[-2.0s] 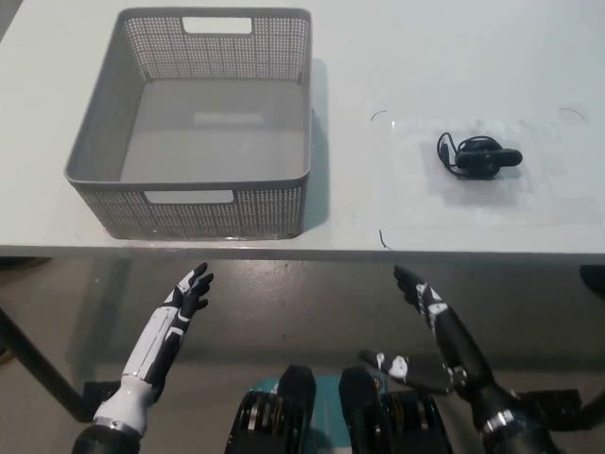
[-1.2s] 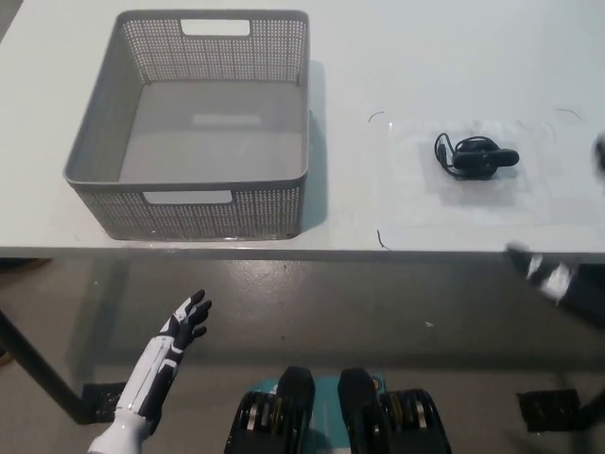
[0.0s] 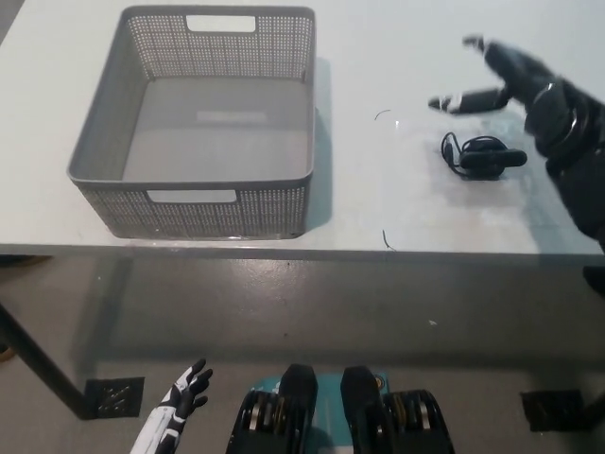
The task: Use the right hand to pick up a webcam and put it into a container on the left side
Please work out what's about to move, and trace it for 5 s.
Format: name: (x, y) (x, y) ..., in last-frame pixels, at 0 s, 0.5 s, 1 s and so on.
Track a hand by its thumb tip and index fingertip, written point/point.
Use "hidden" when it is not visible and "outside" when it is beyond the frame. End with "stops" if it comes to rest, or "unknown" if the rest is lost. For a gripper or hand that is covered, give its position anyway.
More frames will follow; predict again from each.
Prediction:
black webcam with cable: (481, 157) (481, 157) (483, 165) (490, 165) (496, 170) (496, 173) (495, 167) (499, 113) (506, 80) (402, 27) (327, 7)
left robot hand: (188, 392)/(204, 360) (189, 393)/(205, 360) (190, 389)/(206, 357) (191, 381)/(208, 349) (192, 369)/(209, 337) (192, 364)/(209, 332) (192, 363)/(209, 330) (192, 362)/(209, 329) (191, 367)/(208, 333) (197, 377)/(213, 343) (204, 382)/(220, 350)
right robot hand: (430, 103)/(464, 41) (452, 166)/(476, 112) (454, 168)/(477, 126) (469, 154)/(475, 133) (487, 136)/(478, 128) (496, 115)/(485, 107) (510, 42)/(498, 26) (498, 7)/(493, 4) outside outside outside

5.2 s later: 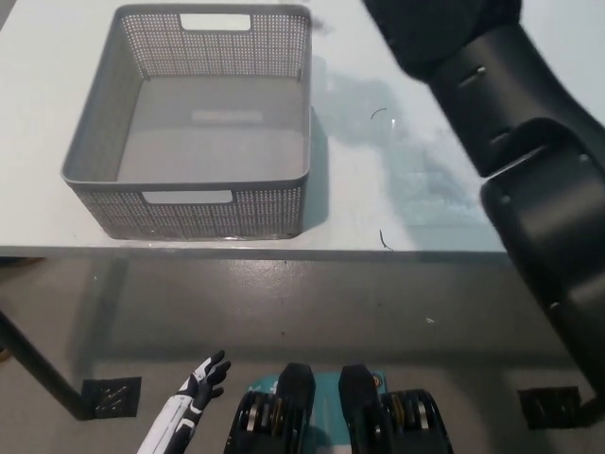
black webcam with cable: (301, 3) (244, 37) (251, 75) (238, 105) (226, 113) stops
left robot hand: (207, 384)/(223, 352) (231, 386)/(241, 349) (258, 392)/(257, 346) (272, 396)/(267, 345) (275, 396)/(271, 344) (275, 397)/(272, 345) (260, 395)/(266, 352) (238, 402)/(247, 373) (208, 399)/(219, 375) (183, 382)/(199, 355) (178, 366)/(195, 337)
right robot hand: outside outside outside outside (154, 6)/(204, 0) (153, 1)/(208, 0) (243, 37)/(298, 0) (330, 148)/(373, 75) (425, 306)/(466, 225) (457, 385)/(503, 321) (446, 378)/(489, 317)

